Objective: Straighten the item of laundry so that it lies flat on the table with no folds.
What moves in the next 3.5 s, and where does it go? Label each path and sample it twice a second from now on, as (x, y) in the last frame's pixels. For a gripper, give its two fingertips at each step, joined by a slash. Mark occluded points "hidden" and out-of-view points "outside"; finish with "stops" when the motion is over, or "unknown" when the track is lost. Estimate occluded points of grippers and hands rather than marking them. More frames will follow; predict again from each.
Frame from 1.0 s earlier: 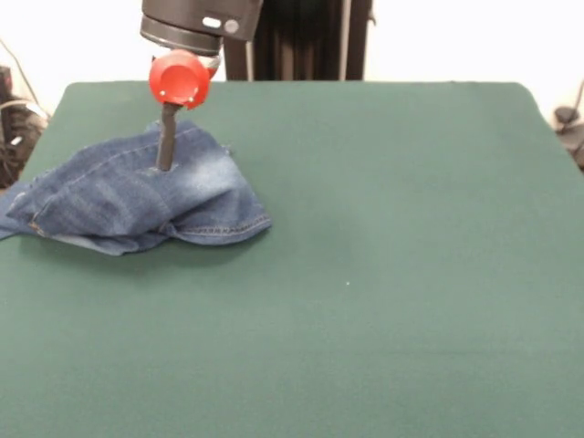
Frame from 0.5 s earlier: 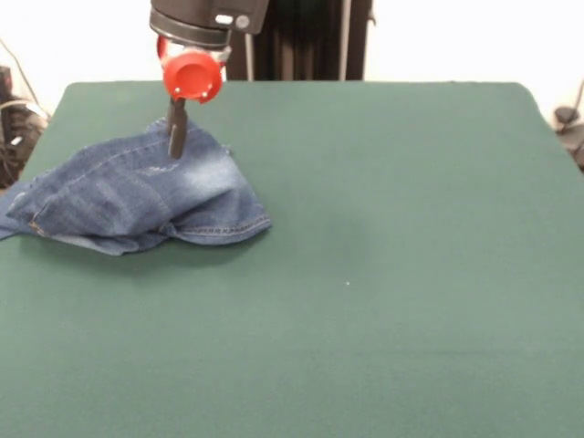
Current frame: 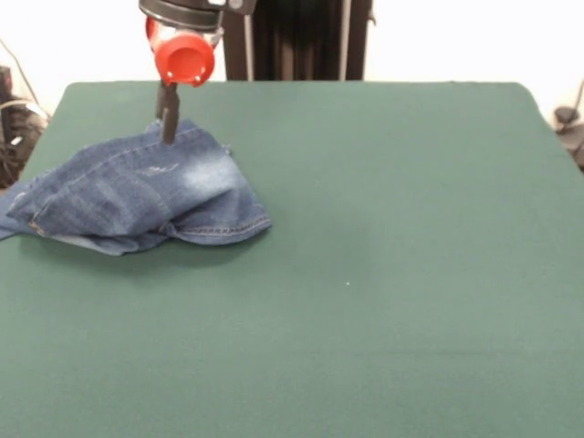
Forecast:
robot gripper: (168, 141)/(161, 117) (147, 119)/(141, 94) (133, 137)/(131, 110) (157, 159)/(153, 131) (181, 166)/(171, 139) (198, 154)/(186, 125) (200, 155)/(188, 125) (208, 161)/(196, 132)

